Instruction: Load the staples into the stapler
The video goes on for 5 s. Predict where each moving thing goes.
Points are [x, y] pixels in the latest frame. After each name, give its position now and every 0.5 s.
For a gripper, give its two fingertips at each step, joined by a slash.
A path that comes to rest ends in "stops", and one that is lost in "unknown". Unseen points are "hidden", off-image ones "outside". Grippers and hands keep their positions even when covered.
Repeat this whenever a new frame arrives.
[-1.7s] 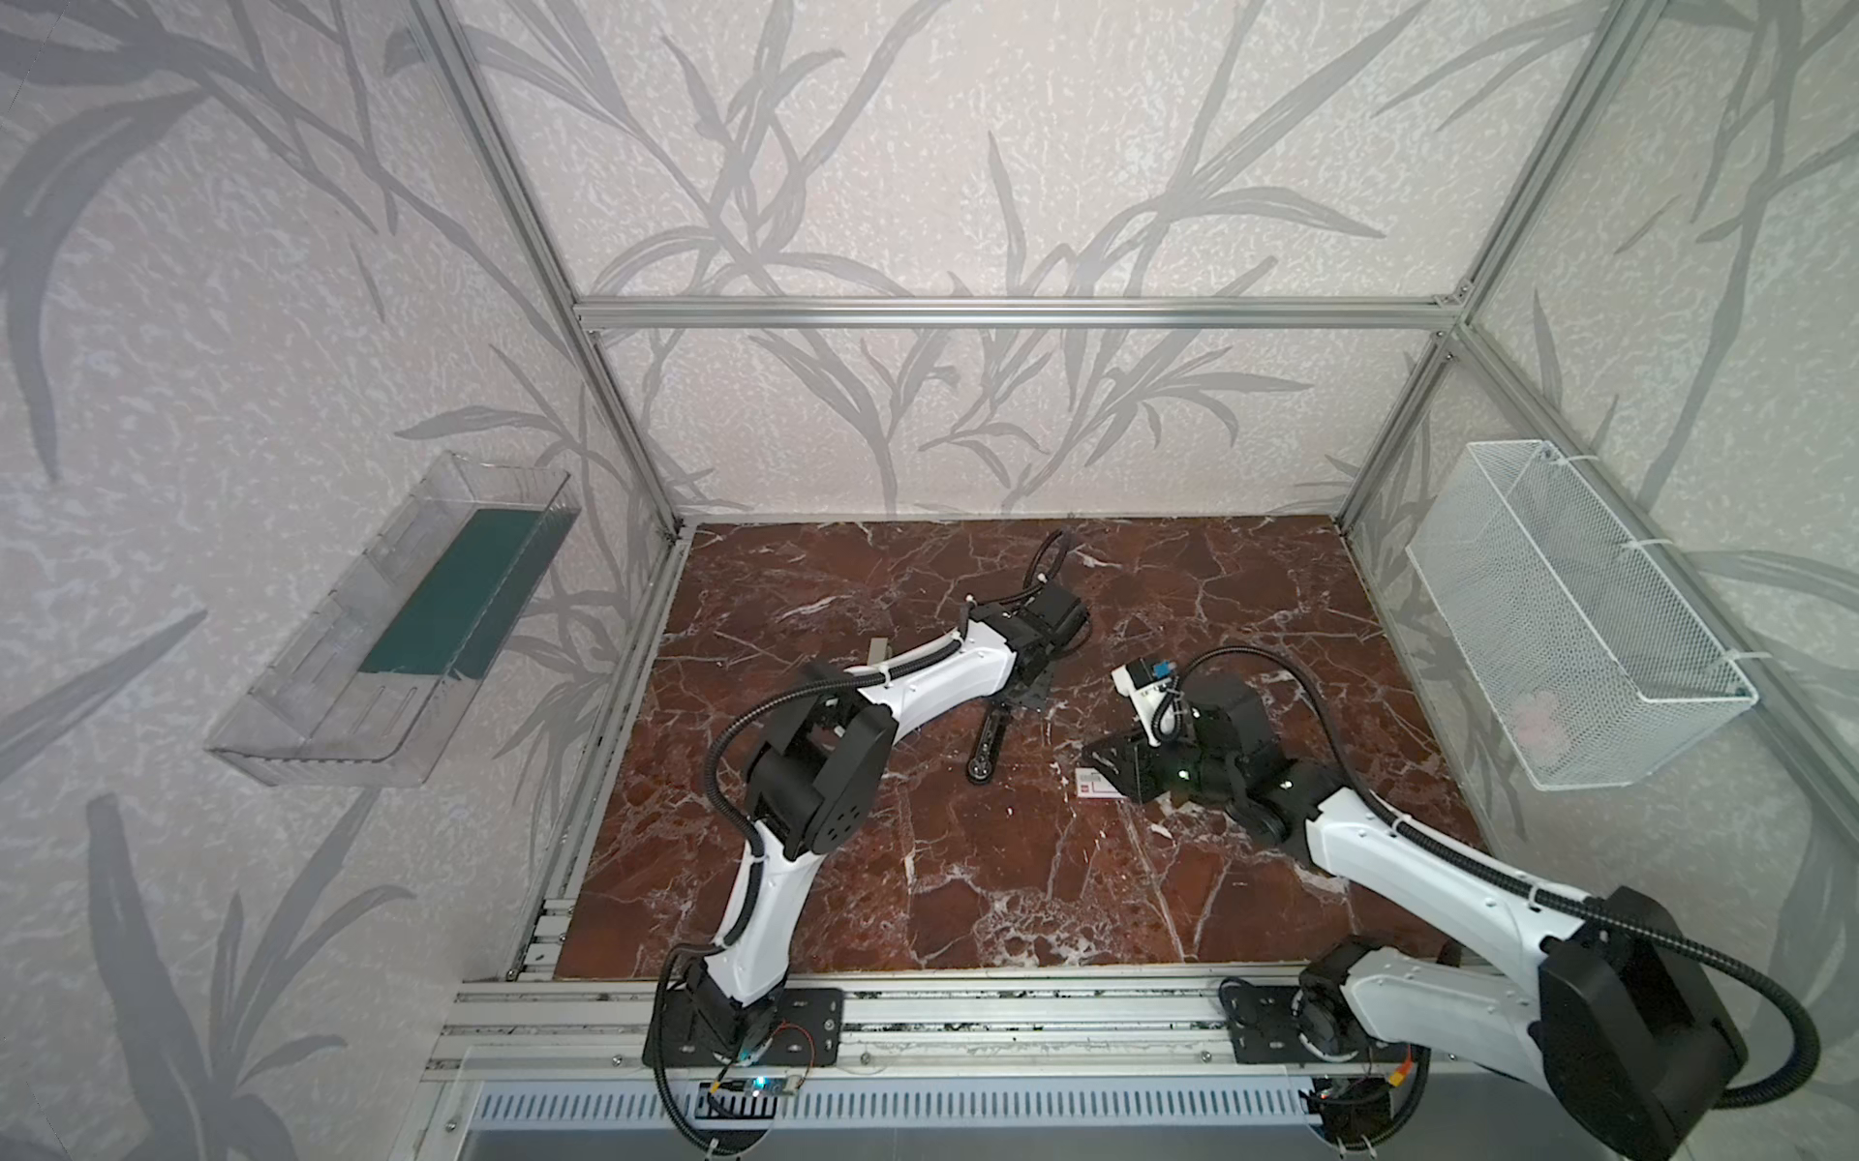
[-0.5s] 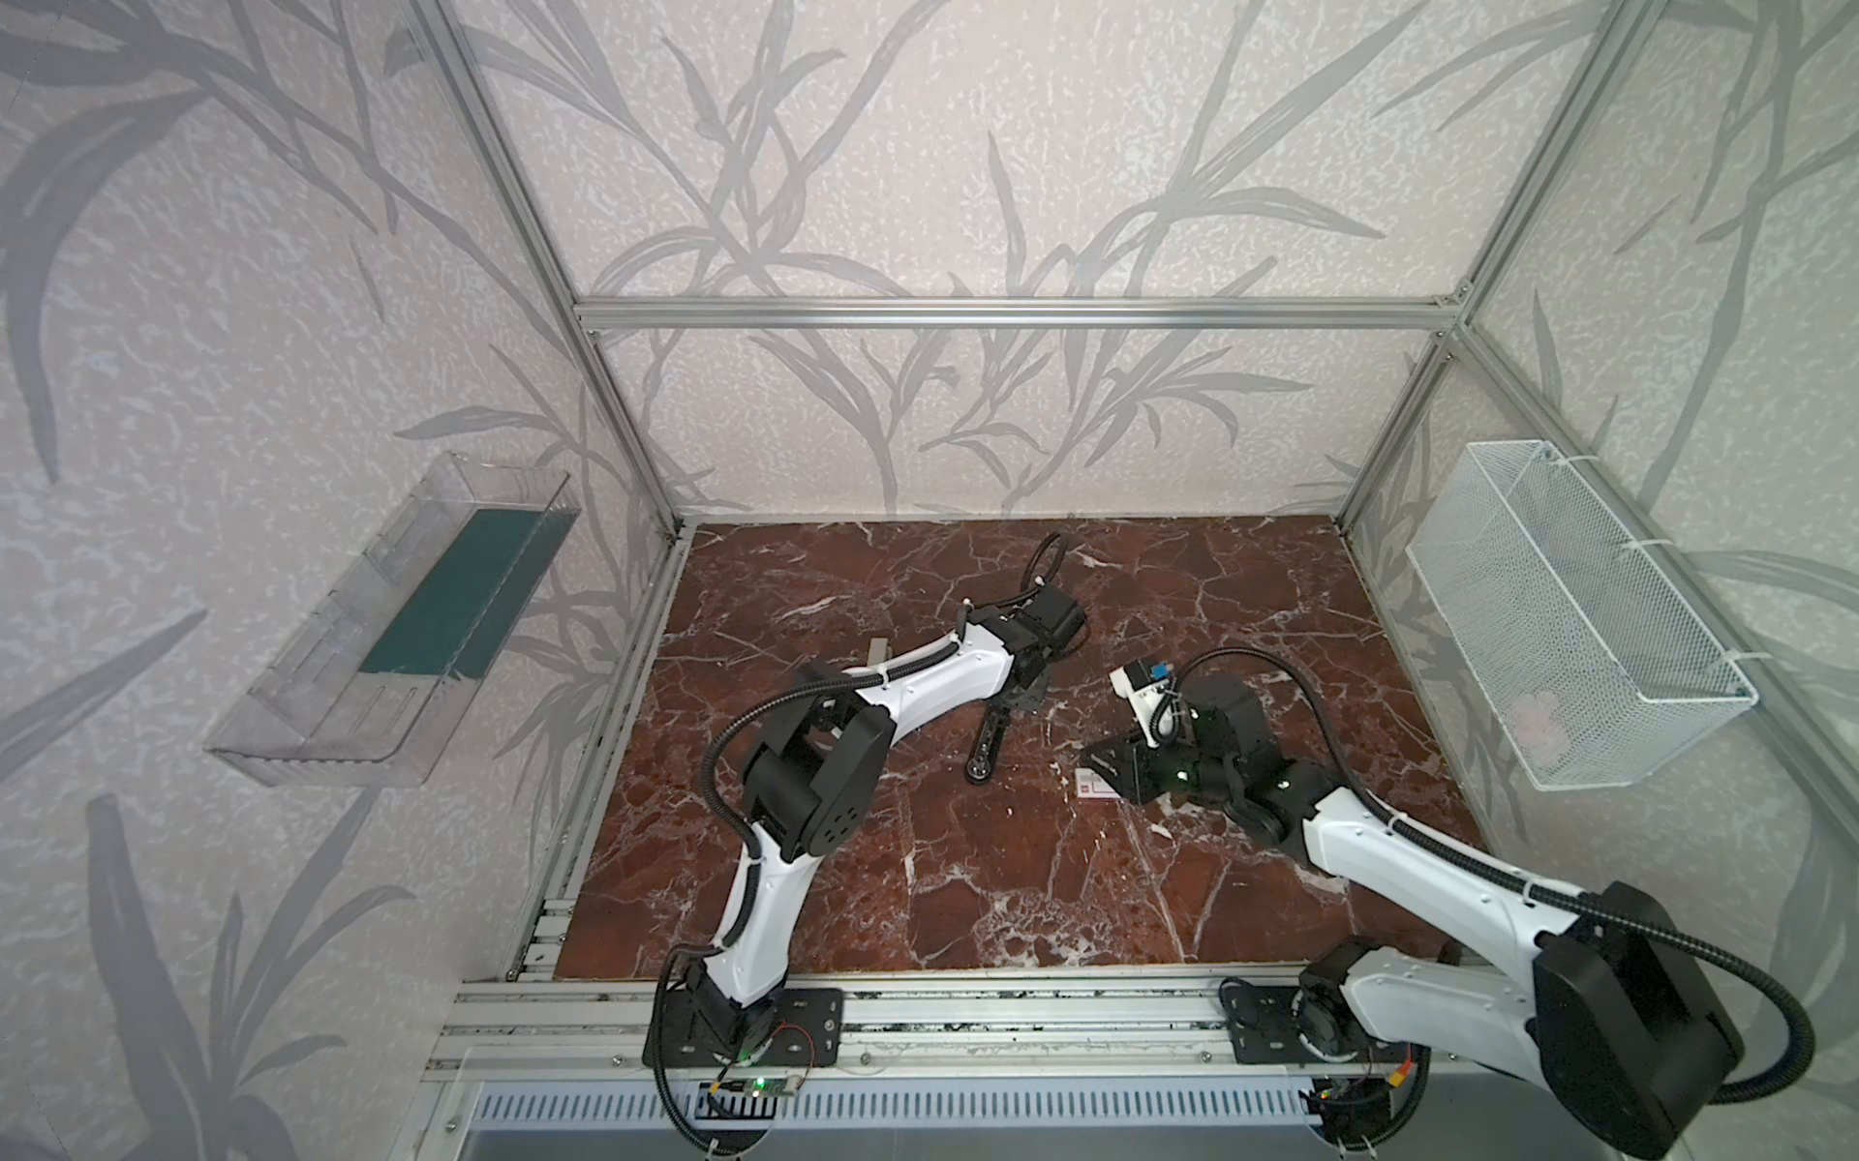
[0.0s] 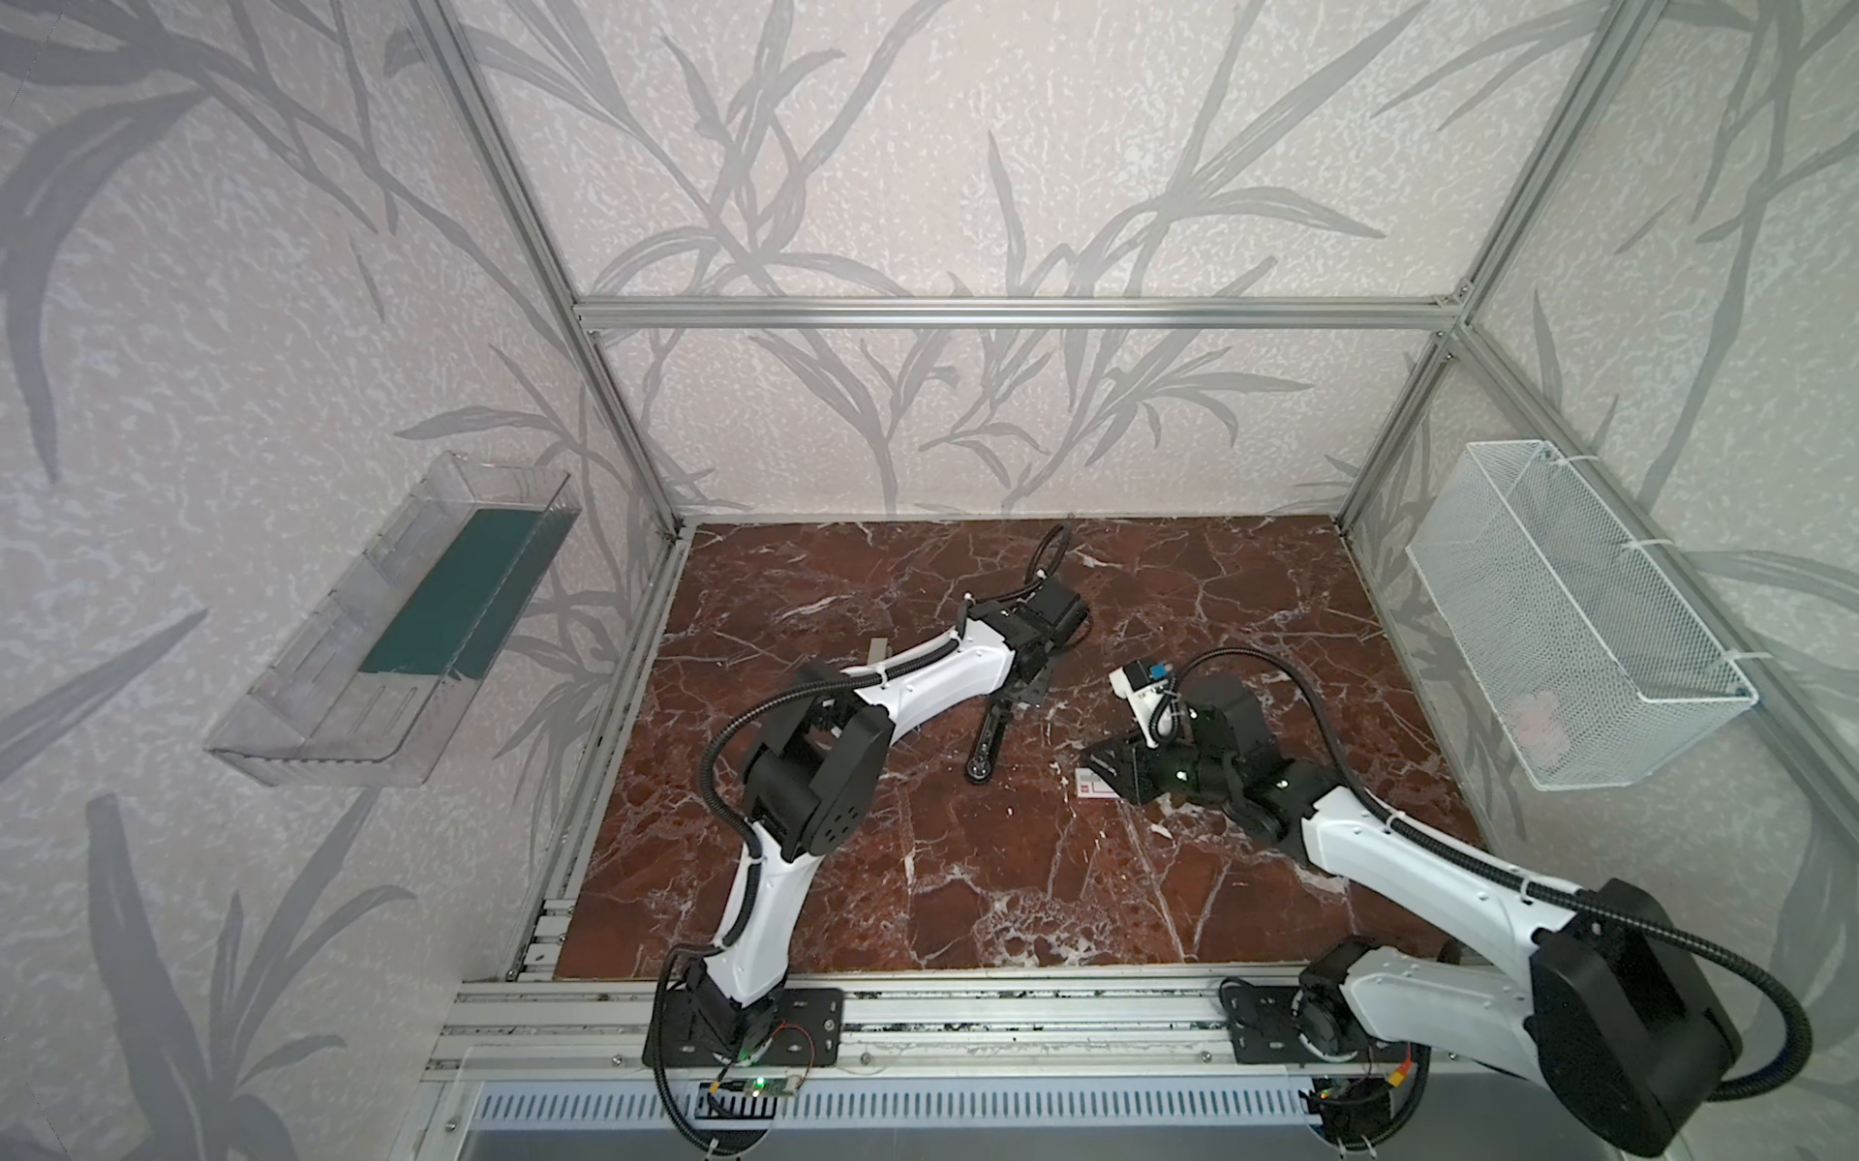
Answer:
robot's left gripper: [1007, 679]/[1011, 680] [1010, 677]/[1015, 679] [1009, 677]/[1013, 678] [1004, 687]/[1008, 688] [996, 692]/[1011, 697] [965, 700]/[986, 705] [929, 763]/[956, 766] [928, 760]/[957, 759] [924, 766]/[952, 764] stops
robot's right gripper: [1081, 754]/[1092, 750] [1081, 754]/[1092, 750] [1081, 754]/[1092, 750] [1082, 754]/[1093, 749] [1082, 753]/[1093, 749] [1068, 714]/[1081, 710] [1020, 671]/[1032, 669] [987, 680]/[1005, 676] [983, 683]/[1002, 679] [971, 688]/[989, 684] [964, 704]/[982, 699]

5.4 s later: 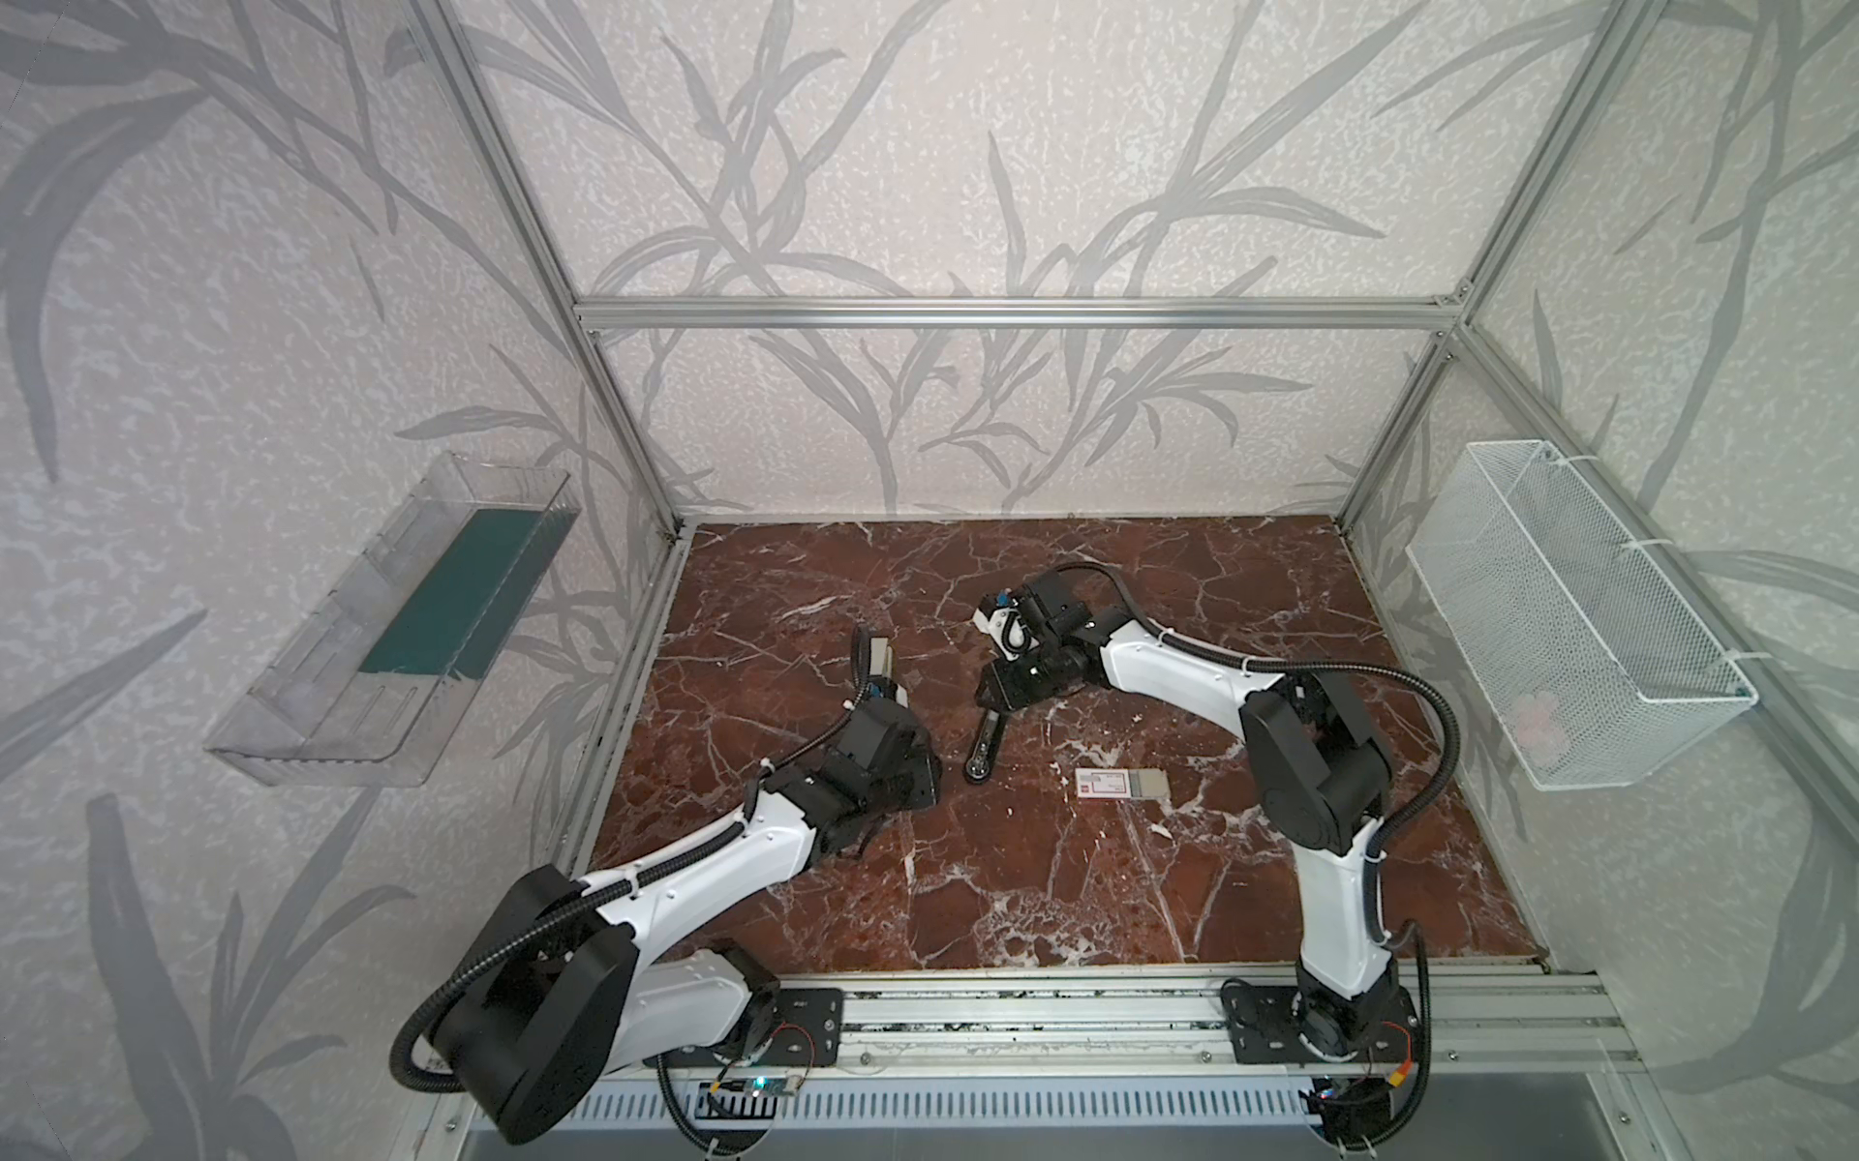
robot's left gripper: [916, 771]/[942, 767] [914, 771]/[940, 766] [911, 773]/[937, 768] [908, 774]/[934, 769] [908, 774]/[933, 769] [910, 774]/[936, 768] [930, 778]/[957, 773] [957, 786]/[984, 785] [937, 741]/[969, 742] [987, 655]/[1018, 658] [1003, 667]/[1028, 672]
robot's right gripper: [974, 700]/[993, 693] [977, 696]/[996, 689] [977, 712]/[995, 703] [973, 718]/[990, 708] [971, 723]/[989, 711] [959, 739]/[976, 726] [986, 688]/[1006, 680] [1028, 670]/[1048, 666] [1044, 682]/[1064, 681] [1092, 684]/[1112, 686] [1097, 692]/[1117, 695]

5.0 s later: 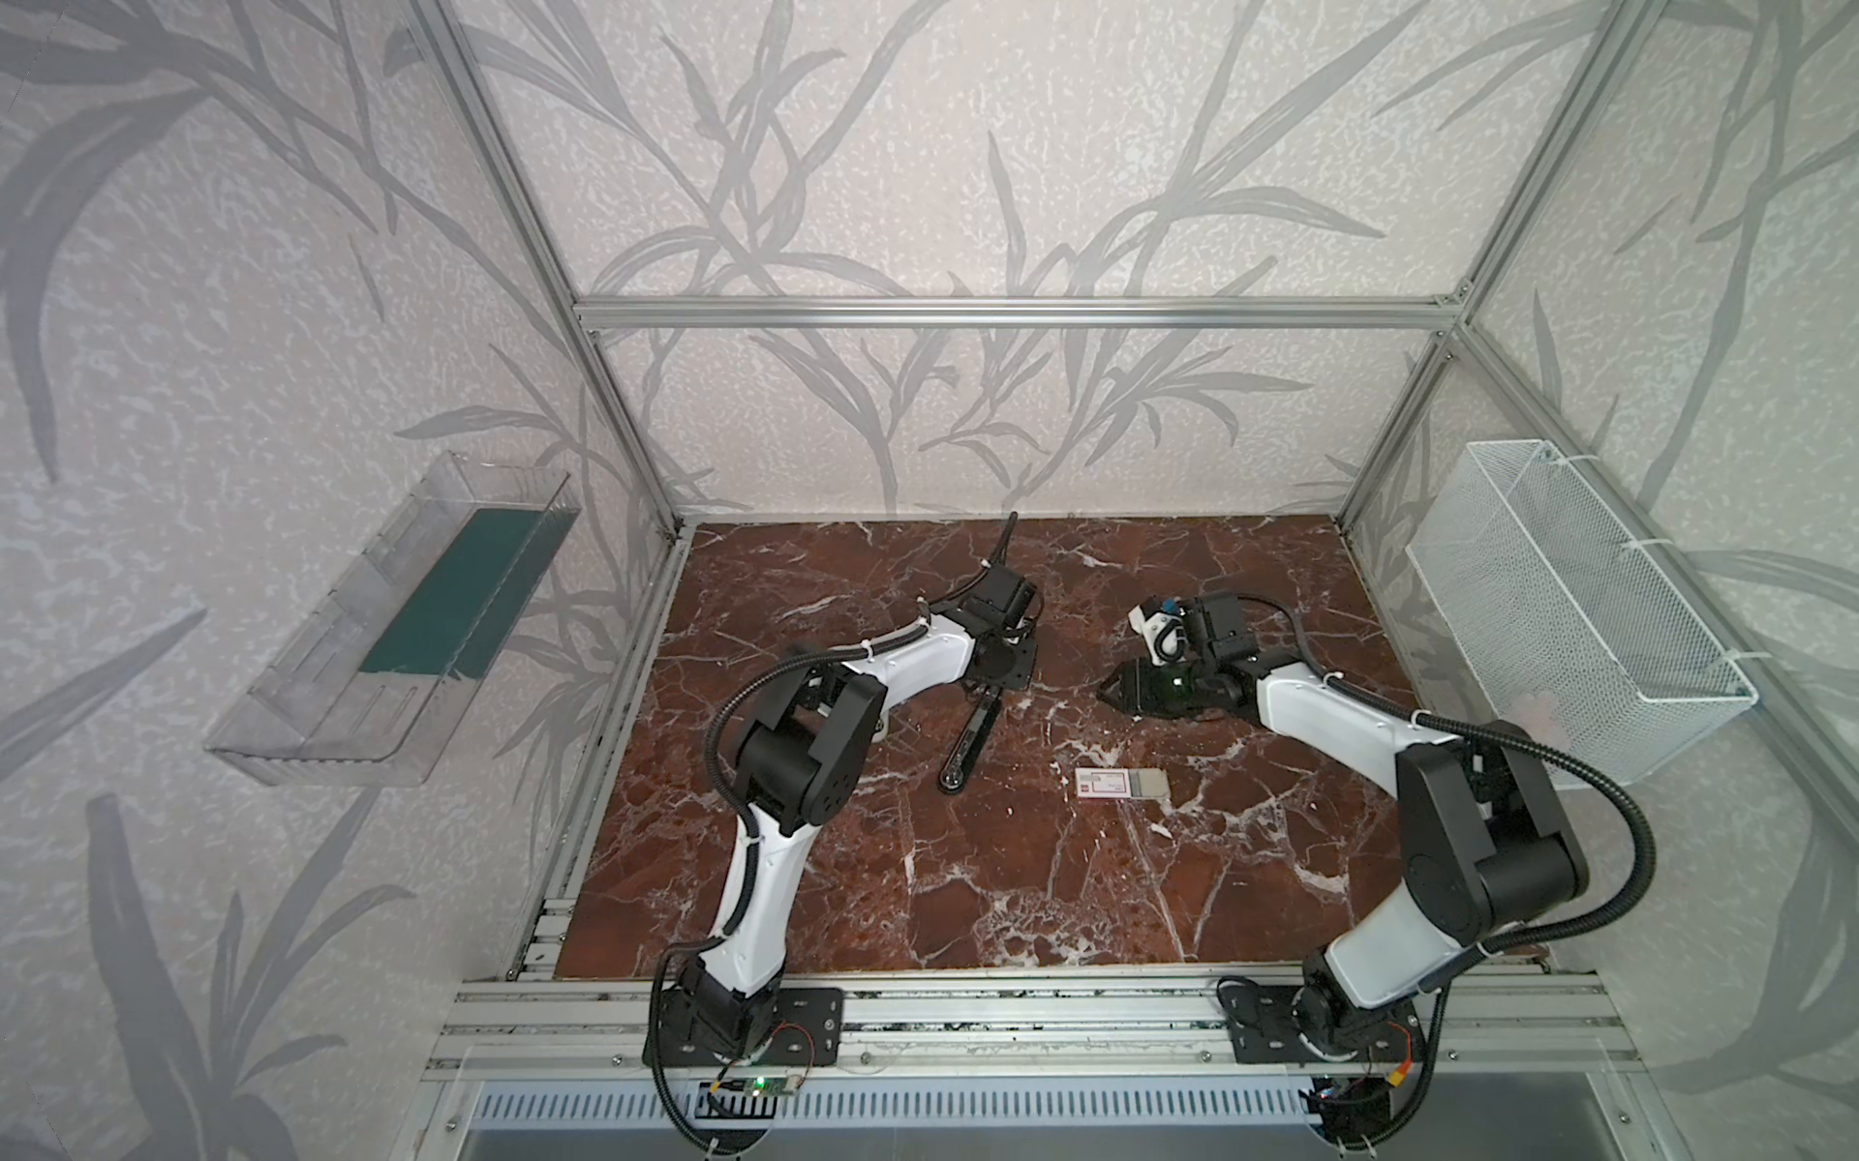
black stapler: [990, 705] [1002, 711] [1005, 726] [1011, 734] stops
robot's left gripper: [1003, 667]/[1028, 672] [1013, 676]/[1026, 679] [1021, 692]/[1033, 696] [1032, 695]/[1045, 701] [1040, 692]/[1052, 698] [1040, 691]/[1052, 697] [1025, 675]/[1050, 687] [952, 755]/[981, 767] [947, 786]/[970, 795] [967, 774]/[981, 780] [977, 763]/[994, 771]
robot's right gripper: [1097, 692]/[1117, 695] [1096, 690]/[1115, 693] [1090, 670]/[1108, 675] [1066, 644]/[1079, 655] [1062, 629]/[1069, 643] [1060, 634]/[1064, 643] [1067, 634]/[1071, 643] [1081, 632]/[1086, 639] stops

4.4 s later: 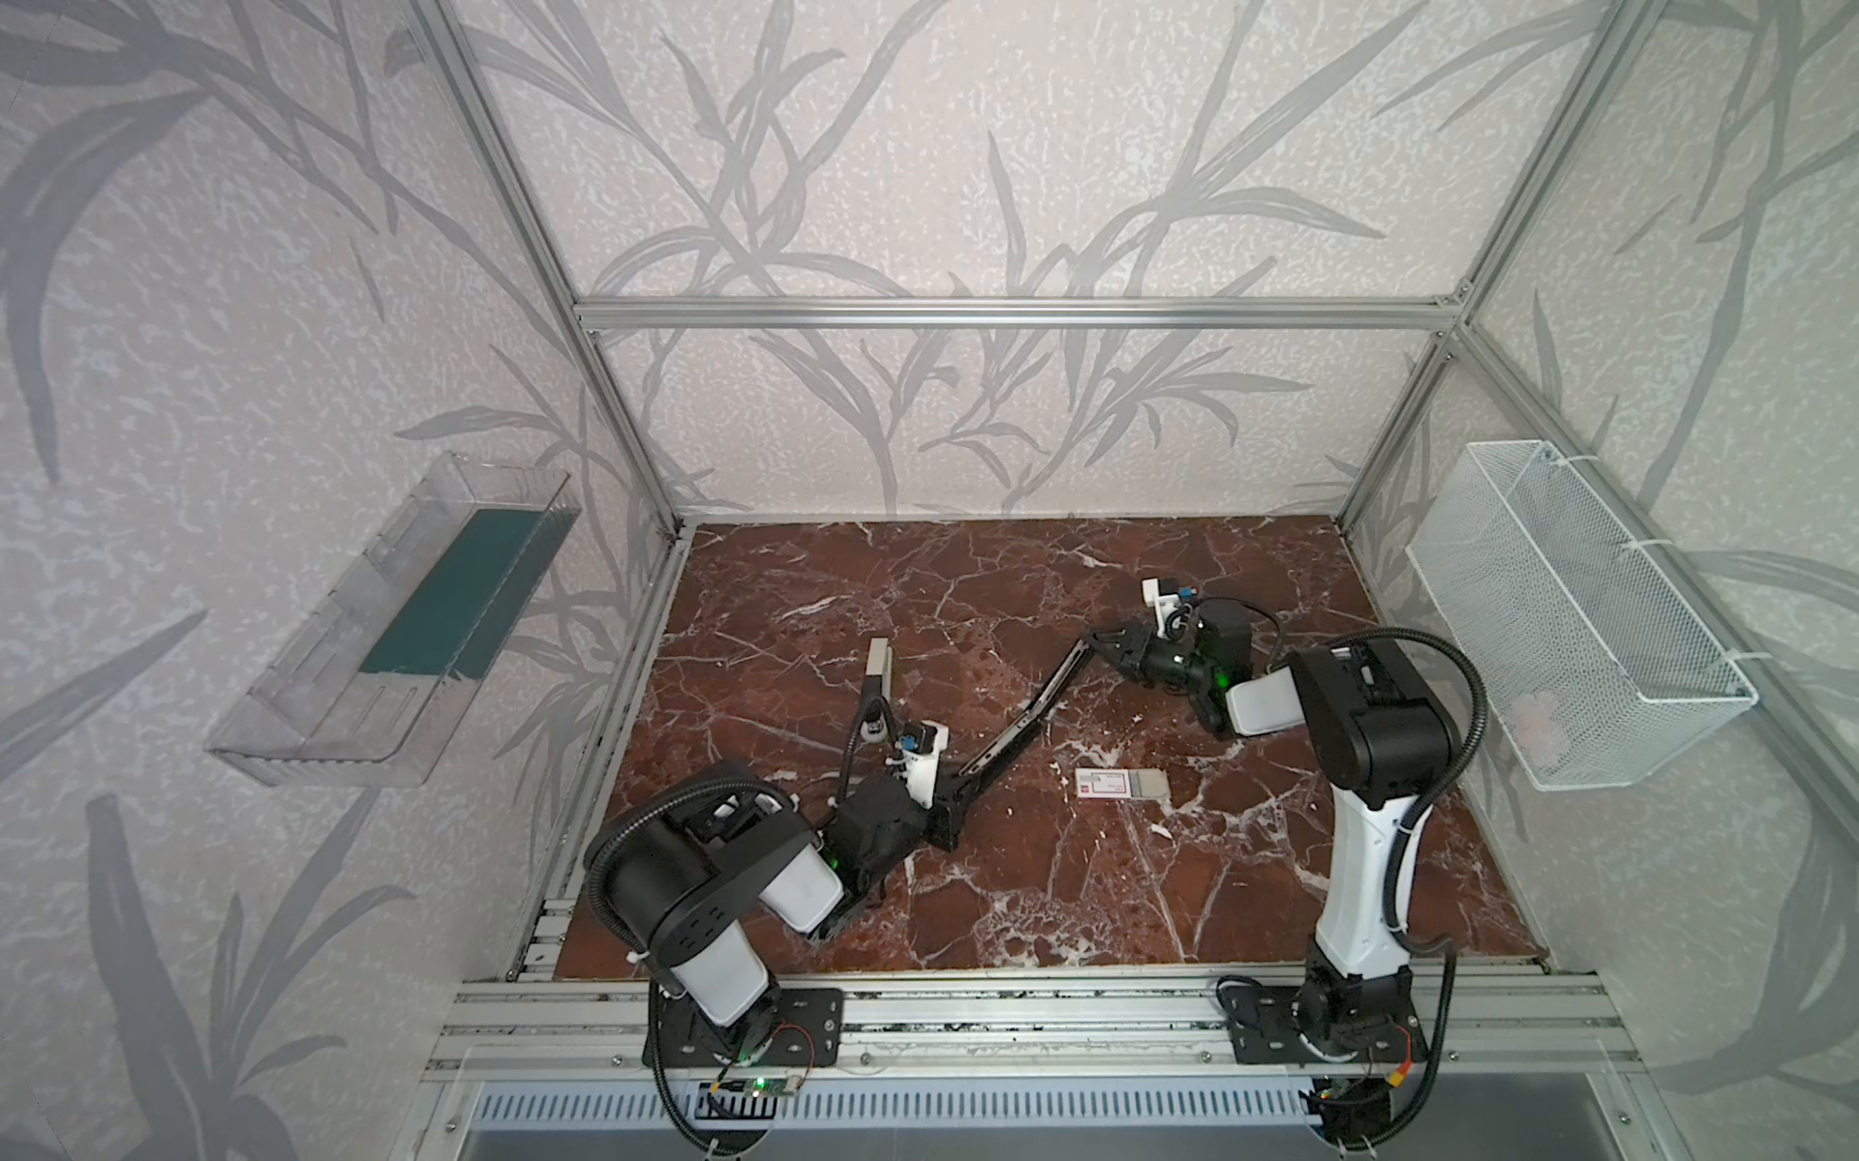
black stapler: [1019, 729] [1022, 729] [1024, 729] [1025, 729] [1025, 729] [1025, 730] [1023, 734] [1015, 748] [1009, 756] [1003, 763] [998, 767]
robot's right gripper: [1082, 633]/[1087, 639] [1082, 632]/[1087, 639] [1089, 630]/[1093, 637] [1089, 629]/[1094, 636] [1089, 630]/[1094, 637] [1090, 630]/[1095, 637] [1060, 626]/[1072, 623] [1037, 659]/[1051, 648] [1011, 687]/[1026, 673] [999, 703]/[1015, 688] [993, 714]/[1008, 699]

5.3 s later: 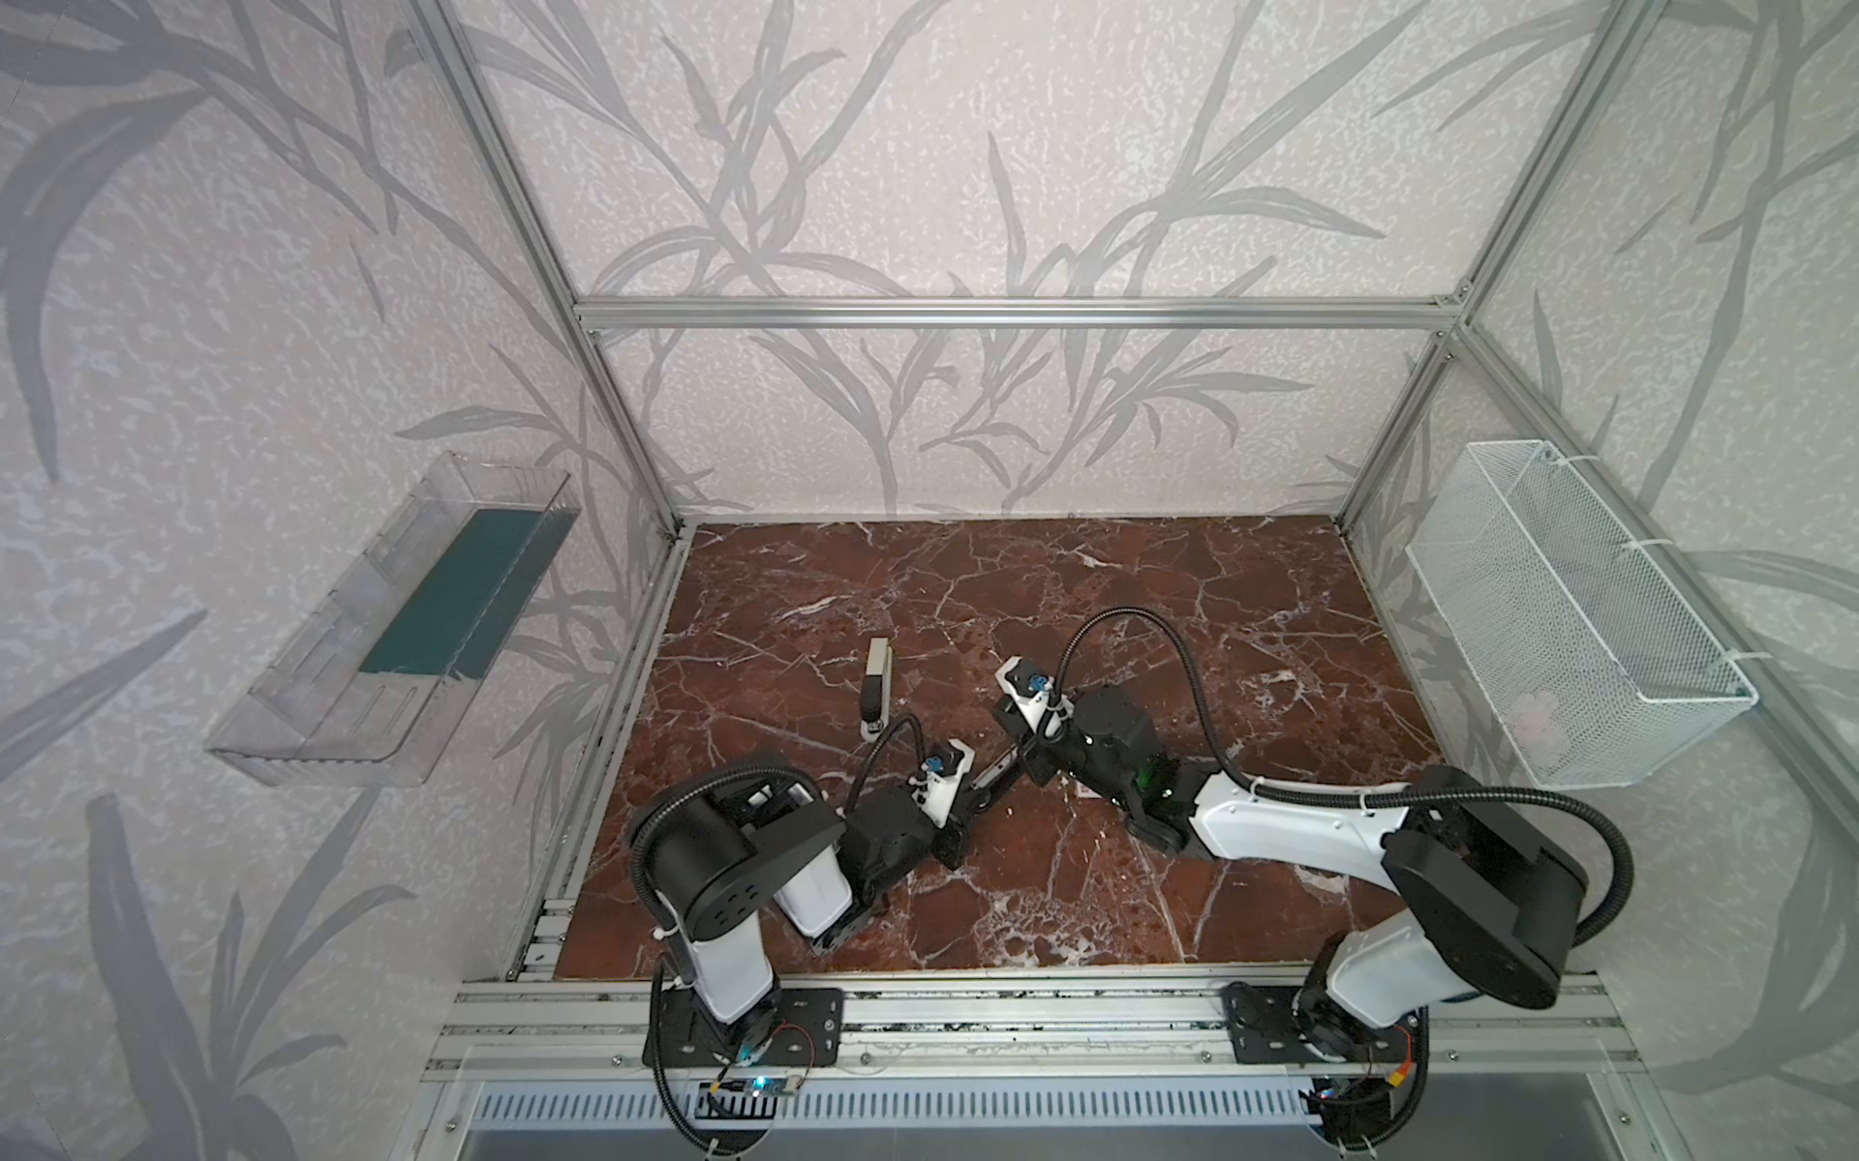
black stapler: [996, 769] [993, 775] [990, 781] [990, 789] [995, 765] [1000, 723] [995, 678] [988, 662] stops
robot's left gripper: [983, 788]/[989, 793] [983, 789]/[989, 793] [983, 789]/[988, 794] [986, 792]/[991, 797] [985, 781]/[991, 785] [988, 736]/[994, 739] [979, 684]/[985, 686] [971, 690]/[988, 695] [952, 706]/[970, 710] [893, 739]/[912, 737] [871, 760]/[892, 755]
robot's right gripper: [990, 715]/[1005, 699] [985, 729]/[1001, 712] [976, 744]/[992, 726] [949, 800]/[961, 783] [986, 802]/[1005, 779] [1028, 792]/[1050, 772] [1038, 789]/[1060, 770] [1041, 784]/[1064, 766] [1003, 690]/[1012, 686] [979, 684]/[982, 683] [975, 679]/[989, 675]

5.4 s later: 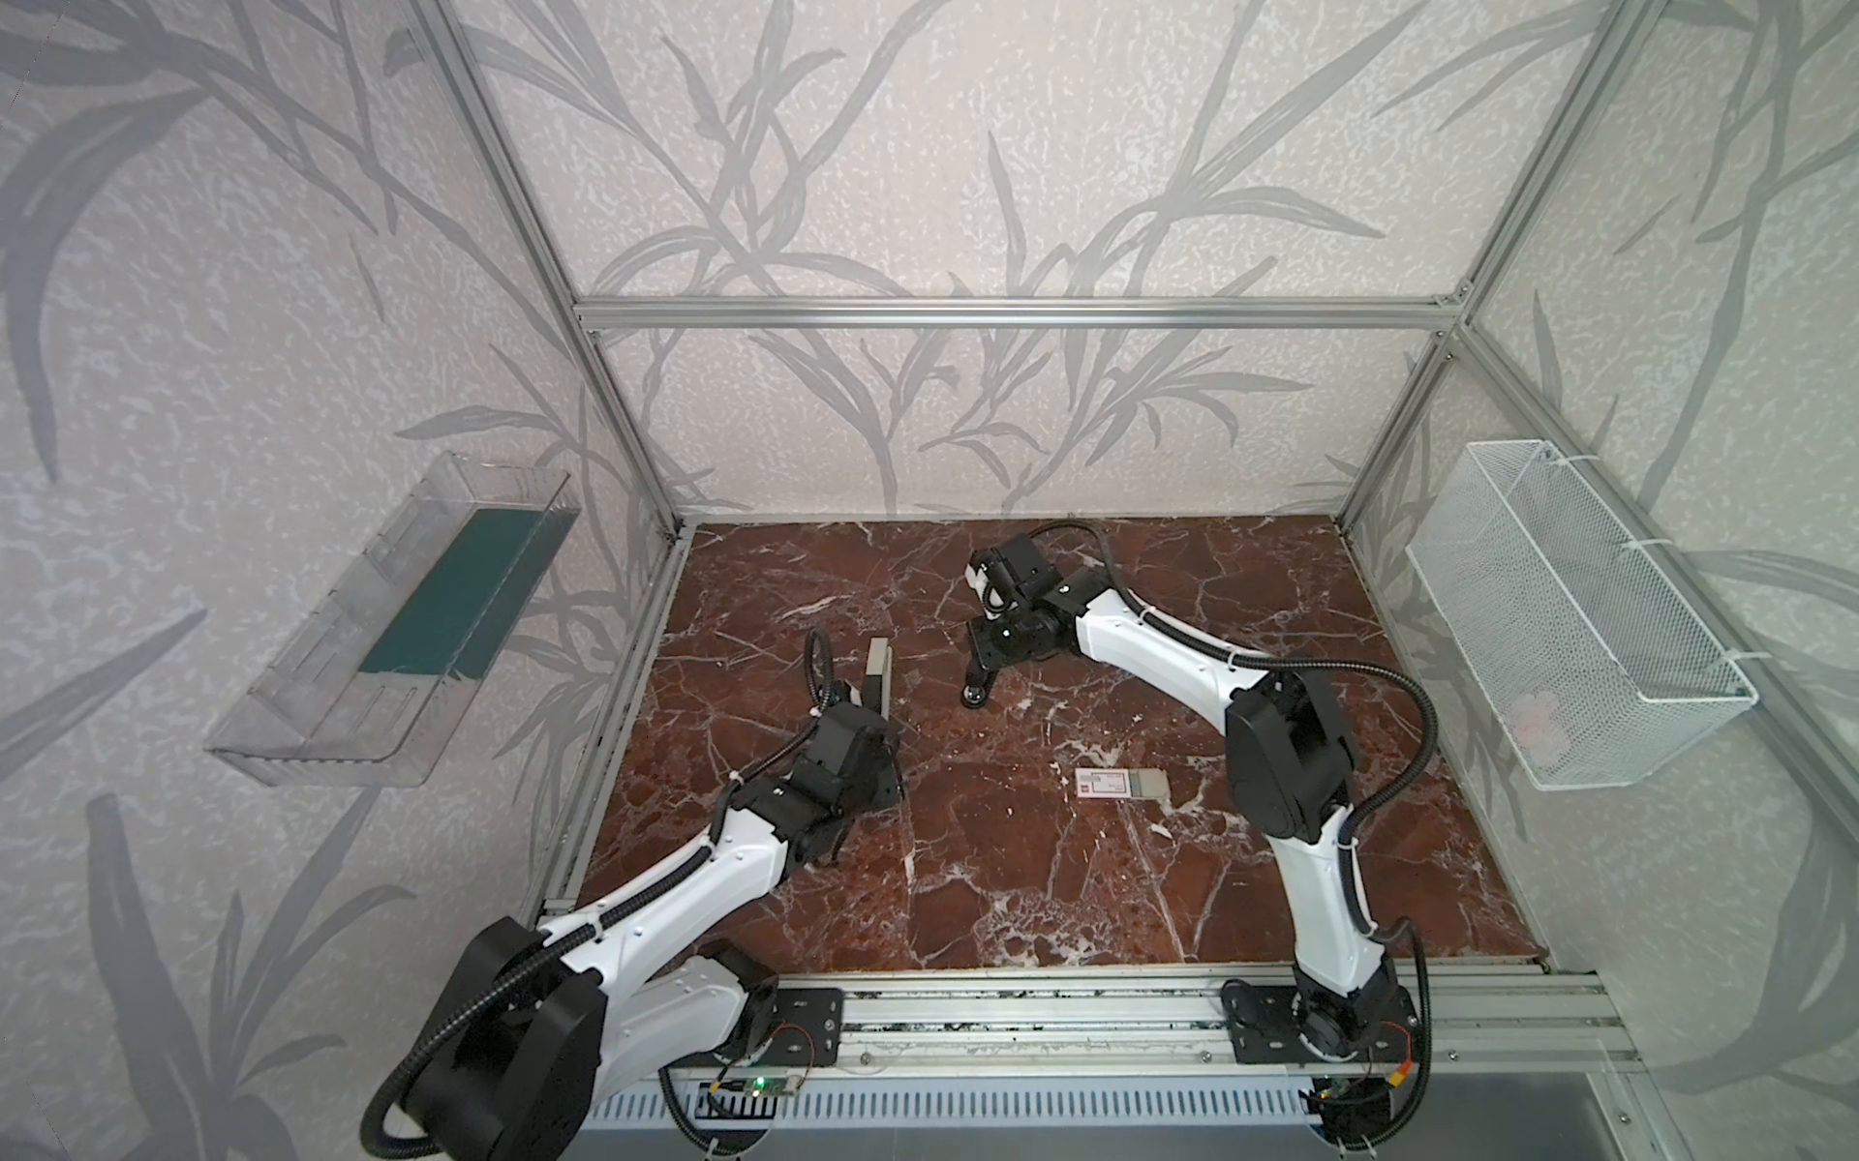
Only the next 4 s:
robot's left gripper: [872, 768]/[893, 762] [870, 770]/[890, 764] [868, 770]/[888, 764] [865, 767]/[892, 758] [832, 734]/[896, 709] [754, 691]/[827, 670] [715, 696]/[784, 680] stops
robot's right gripper: [970, 651]/[984, 647] [973, 665]/[984, 662] [972, 670]/[982, 667] [971, 663]/[986, 658] [1019, 670]/[1069, 656] [1152, 670]/[1223, 664] [1220, 695]/[1292, 697] [1201, 683]/[1270, 679] [1203, 676]/[1272, 673]

